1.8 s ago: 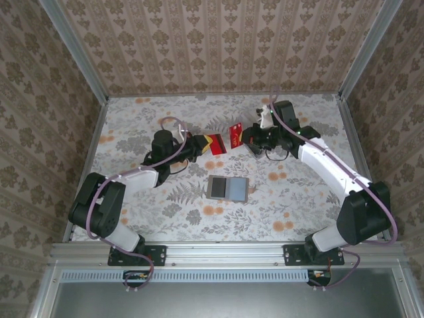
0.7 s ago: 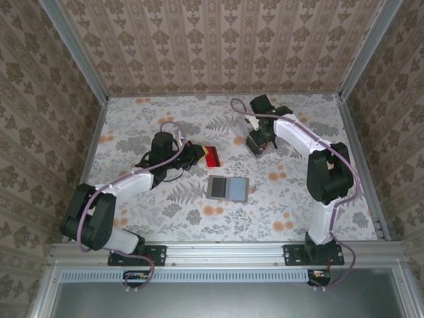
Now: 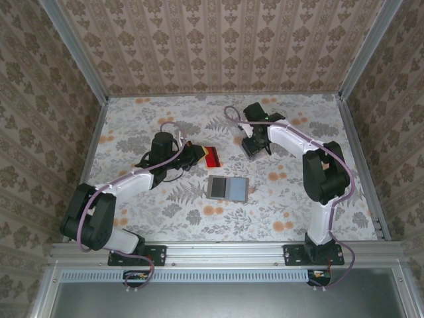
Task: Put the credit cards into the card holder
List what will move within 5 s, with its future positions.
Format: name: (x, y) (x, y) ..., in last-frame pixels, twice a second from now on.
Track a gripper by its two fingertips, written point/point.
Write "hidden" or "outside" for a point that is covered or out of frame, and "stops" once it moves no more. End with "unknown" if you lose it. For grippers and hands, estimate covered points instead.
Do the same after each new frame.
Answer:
red card with black stripe: (211, 157) (211, 157) (212, 157) (214, 154) (217, 152) (218, 151) (219, 150) (218, 168) (220, 177) (221, 184) (224, 187)
robot's left gripper: (207, 152)/(207, 152) (206, 153)/(207, 153) (207, 153)/(207, 153) (210, 148)/(210, 148) (214, 147)/(214, 147) (215, 147)/(216, 144) (215, 148)/(215, 148) (213, 166)/(213, 166) (220, 178)/(220, 178) (220, 186)/(220, 186) (222, 185)/(222, 184)
robot's right gripper: (253, 147)/(254, 147) (242, 153)/(246, 151) (245, 144)/(250, 142) (232, 154)/(240, 154) (221, 154)/(229, 157) (225, 153)/(226, 153) (225, 152)/(226, 153) (232, 179)/(236, 180) (247, 188)/(250, 188) (249, 190)/(252, 191) (249, 191)/(252, 191)

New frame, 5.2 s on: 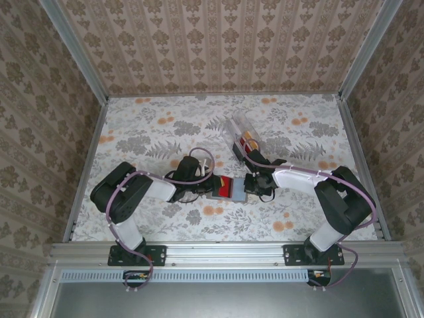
robot's left gripper: (222, 184)/(223, 184) (224, 185)/(226, 184) (227, 185)/(231, 185) (222, 187)/(228, 187) (219, 189)/(223, 189) (224, 187)/(227, 187) (226, 187)/(231, 186) (220, 183)/(230, 182) (211, 175)/(222, 174) (195, 172)/(208, 169) (191, 172)/(204, 169)
robot's right gripper: (249, 191)/(252, 191) (249, 191)/(251, 191) (249, 191)/(251, 191) (246, 189)/(249, 190) (245, 189)/(248, 189) (245, 189)/(247, 190) (244, 189)/(246, 190) (244, 187)/(248, 189) (247, 159)/(254, 159) (242, 146)/(248, 145) (242, 148)/(246, 147)

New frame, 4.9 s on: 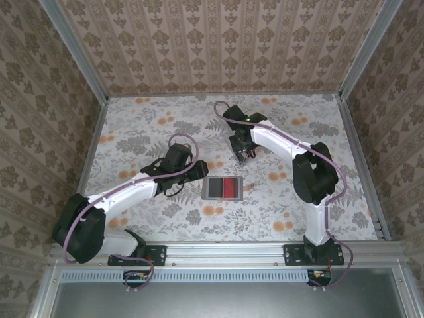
red card with gold lettering: (247, 149) (247, 149) (246, 148) (245, 155) (244, 168) (243, 181) (243, 181) (242, 181) (242, 182) (241, 182) (237, 181)
robot's left gripper: (191, 172)/(204, 169) (191, 172)/(204, 169) (190, 173)/(203, 170) (188, 174)/(201, 170) (191, 179)/(204, 175) (194, 181)/(206, 177) (198, 185)/(208, 181) stops
robot's right gripper: (242, 148)/(247, 146) (243, 148)/(245, 147) (245, 143)/(246, 143) (250, 147)/(251, 147) (251, 176)/(252, 176) (246, 181)/(246, 181) (245, 182)/(245, 182) (244, 182)/(245, 182) (244, 181)/(245, 182) (244, 183)/(244, 183) (239, 180)/(239, 180)

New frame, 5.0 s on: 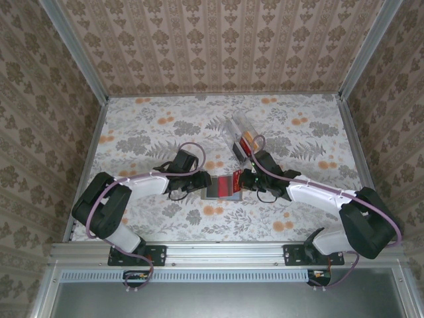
red card with black stripe: (225, 186) (222, 186) (212, 187) (212, 187) (210, 187) (209, 188) (208, 188) (208, 188) hidden hidden hidden
red card with gold lettering: (237, 181) (229, 178) (222, 180) (225, 184) (222, 186) (221, 187) (218, 188) (214, 188) (211, 189) stops
robot's left gripper: (200, 185)/(209, 182) (200, 185)/(209, 183) (191, 181)/(202, 177) (194, 186)/(204, 182) (197, 186)/(205, 184) stops
robot's right gripper: (239, 181)/(240, 181) (233, 177)/(233, 177) (225, 180)/(225, 180) (230, 183)/(230, 184) (226, 185)/(226, 186) (226, 188)/(227, 188) (223, 189)/(223, 189) (218, 189)/(218, 189) stops

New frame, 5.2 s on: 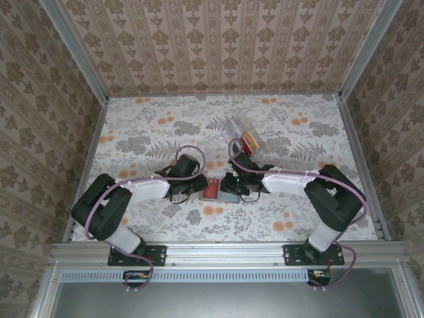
gold card: (250, 140) (250, 140) (250, 141) (250, 142) (251, 143) (252, 143) (254, 142) (256, 140) (256, 139) (246, 144) (231, 148)
robot's left gripper: (200, 186)/(205, 184) (200, 185)/(208, 183) (200, 174)/(213, 170) (209, 166)/(222, 161) (209, 165)/(222, 161) (209, 165)/(222, 161) (208, 165)/(222, 161) (208, 165)/(222, 161) (207, 164)/(220, 159) (207, 156)/(217, 149) (215, 151)/(221, 145)
robot's right gripper: (222, 188)/(226, 189) (227, 181)/(234, 181) (253, 136)/(265, 134) (250, 140)/(260, 137) (253, 142)/(262, 137) (255, 140)/(262, 137) (258, 138)/(261, 137) (258, 135)/(259, 134) (257, 135)/(258, 134) (247, 148)/(247, 148) (235, 148)/(236, 148)

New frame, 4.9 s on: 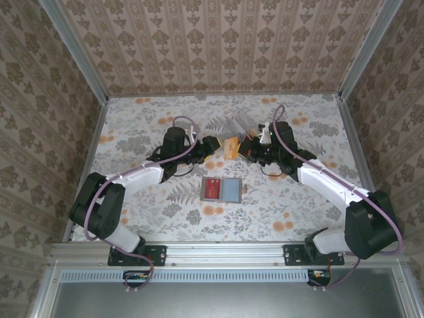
gold card: (231, 148) (229, 148) (227, 148) (224, 156) (219, 168) (214, 180) (216, 186) (218, 186) stops
robot's left gripper: (214, 151)/(221, 145) (220, 148)/(224, 145) (221, 147)/(223, 145) (221, 148)/(221, 148) (208, 163)/(208, 163) (209, 177)/(209, 177) (212, 181)/(212, 181) stops
robot's right gripper: (237, 150)/(237, 150) (233, 150)/(233, 150) (233, 151)/(233, 151) (234, 154)/(235, 155) (231, 172)/(235, 174) (235, 187)/(238, 188) (242, 190)/(246, 191) stops

